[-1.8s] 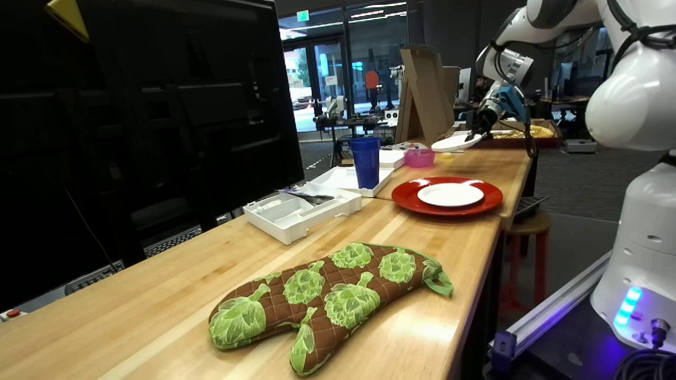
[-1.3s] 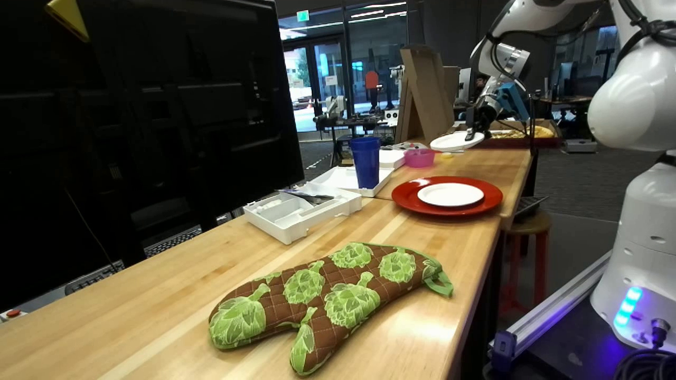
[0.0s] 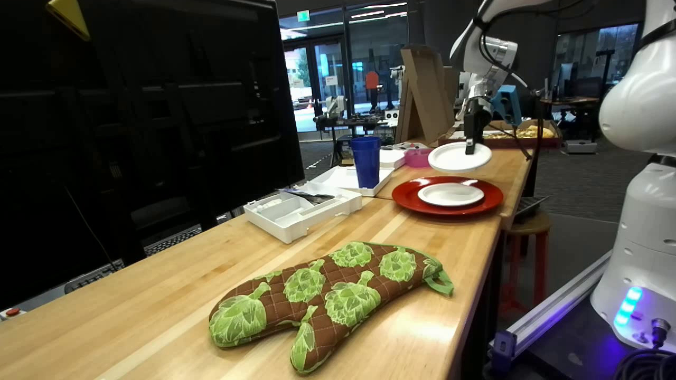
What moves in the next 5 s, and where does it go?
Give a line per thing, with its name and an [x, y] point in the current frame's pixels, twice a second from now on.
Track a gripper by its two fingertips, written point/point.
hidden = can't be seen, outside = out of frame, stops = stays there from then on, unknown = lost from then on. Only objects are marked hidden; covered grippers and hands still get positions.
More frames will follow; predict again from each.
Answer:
white plate: [459, 157] [462, 174] [464, 178] [465, 180] [463, 177] [459, 178] [457, 181] [455, 185] stops
gripper: [471, 158]/[470, 155] [474, 172]/[473, 170] [476, 181]/[475, 178] [477, 178]/[476, 176] [475, 175]/[473, 173] [470, 177]/[469, 175] [468, 180]/[467, 178] [467, 183]/[462, 175] [467, 181]/[459, 166] [466, 170]/[457, 156] [479, 155]/[465, 143]

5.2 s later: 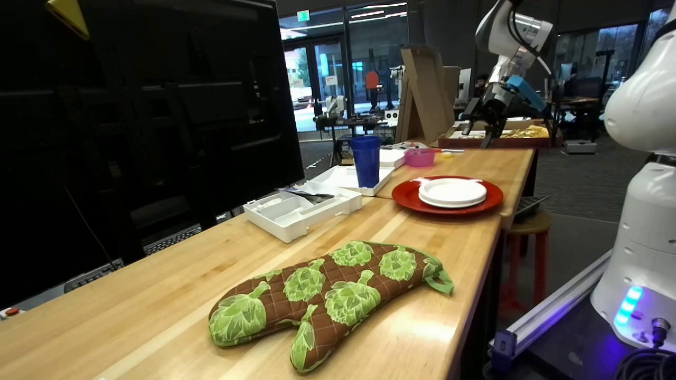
gripper: [482, 149]/[465, 137] [476, 142]/[456, 131] [470, 133]/[448, 125] [468, 134]/[446, 126] [458, 136]/[437, 125] [452, 137]/[431, 128] [451, 140]/[429, 135] [436, 140]/[415, 132] [445, 143]/[423, 137] [454, 145]/[431, 144] [449, 149]/[427, 149]

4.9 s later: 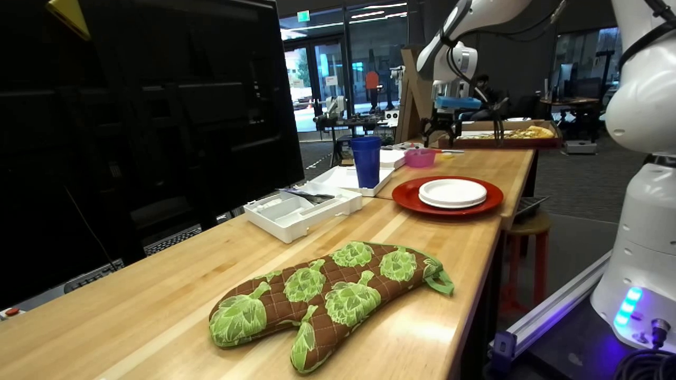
pink plastic bowl: [419, 158] [419, 158] [420, 159] [421, 159] [427, 157] [437, 154] [451, 160] [460, 159] [464, 154] stops
gripper: [449, 149]/[427, 148] [448, 155]/[426, 154] [440, 158]/[431, 158] [435, 157]/[434, 157] [440, 153]/[439, 153] [452, 149]/[451, 149] [464, 157]/[464, 157] [471, 157]/[470, 157] [475, 150]/[474, 150] [472, 144]/[471, 144] [469, 149]/[469, 149]

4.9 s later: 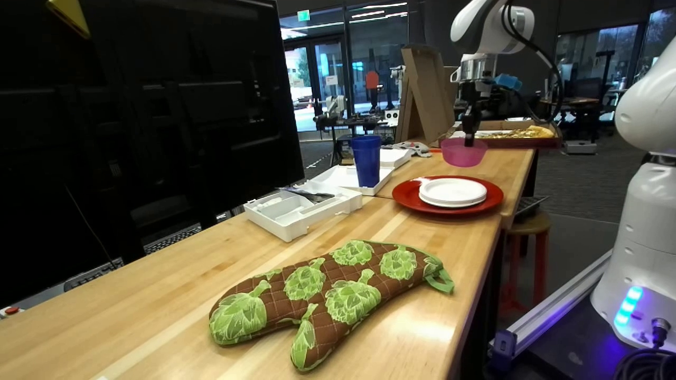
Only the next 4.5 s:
pink plastic bowl: [465, 152] [461, 162] [447, 167] [445, 179] [449, 183] stops
gripper: [469, 148]/[469, 148] [465, 156]/[465, 156] [453, 161]/[452, 161] [453, 176]/[453, 176] [460, 179]/[458, 179] [465, 176]/[455, 176] [469, 162]/[454, 162] [474, 145]/[456, 143] [469, 142]/[450, 137] [468, 142]/[448, 137]

